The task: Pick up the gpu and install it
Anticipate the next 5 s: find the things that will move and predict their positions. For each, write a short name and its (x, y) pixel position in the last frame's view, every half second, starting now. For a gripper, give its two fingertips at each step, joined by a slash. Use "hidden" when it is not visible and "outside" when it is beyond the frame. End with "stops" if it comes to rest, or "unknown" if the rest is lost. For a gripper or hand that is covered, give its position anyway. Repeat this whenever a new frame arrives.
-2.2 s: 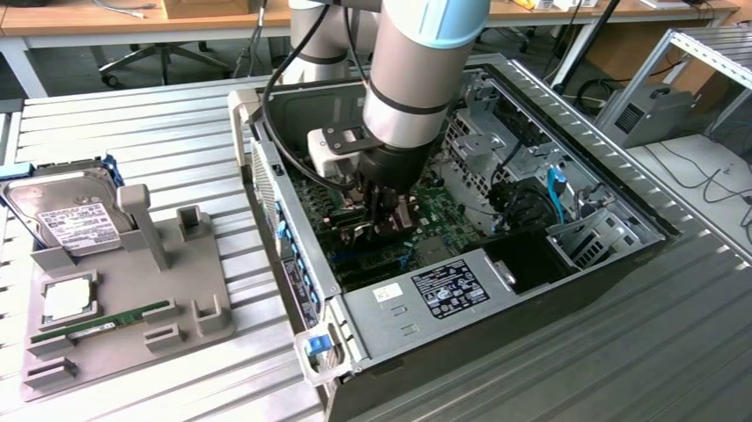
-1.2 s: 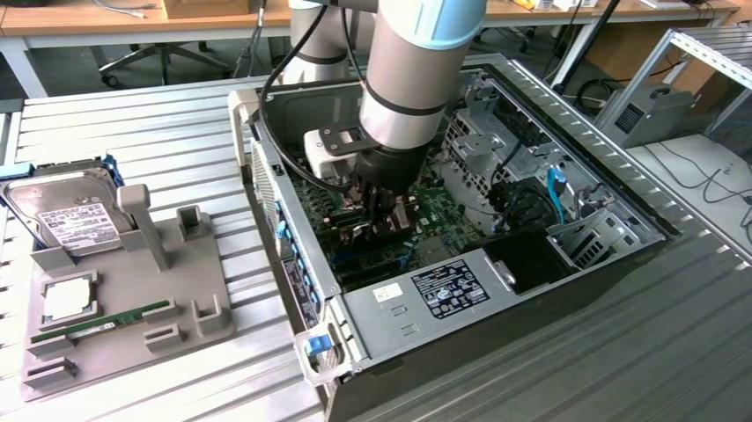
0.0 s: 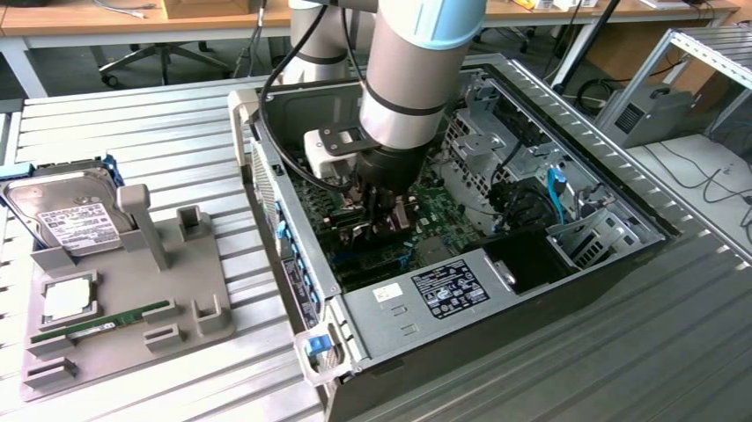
gripper: (366, 221)/(371, 232) (365, 219)/(372, 234) (363, 211)/(376, 240) (362, 206)/(378, 239) (364, 198)/(379, 231) (364, 188)/(380, 222) (365, 179)/(381, 213) (366, 172)/(383, 206) stops

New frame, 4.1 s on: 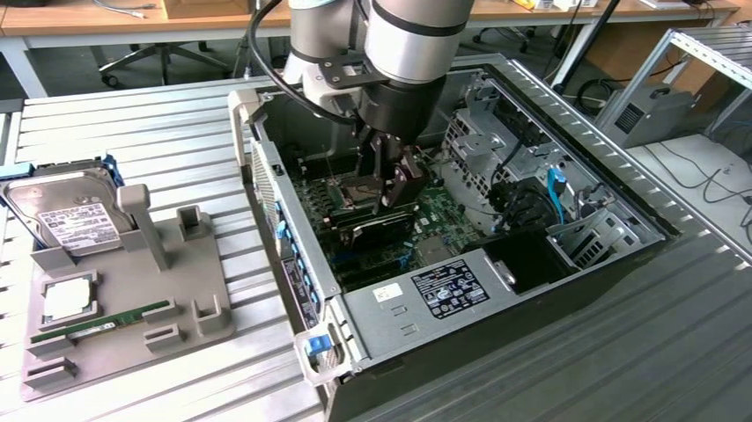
gripper: (366, 172)/(383, 206) (366, 172)/(383, 206) (367, 177)/(380, 203) (370, 184)/(377, 197) (373, 189)/(374, 192) (373, 190)/(374, 191) (373, 190)/(374, 191) (373, 190)/(374, 191) (369, 192)/(369, 193) (366, 196)/(366, 196) (365, 200)/(365, 200)

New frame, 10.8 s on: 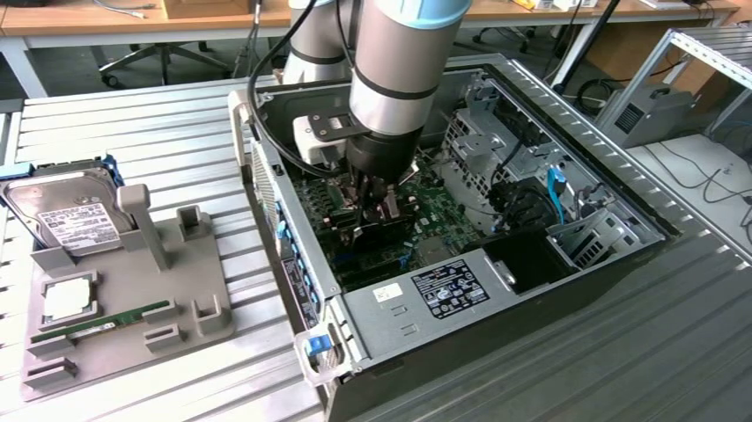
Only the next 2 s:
gripper: (362, 217)/(362, 217) (363, 213)/(363, 213) (365, 205)/(365, 205) (369, 198)/(369, 198) (369, 195)/(369, 196)

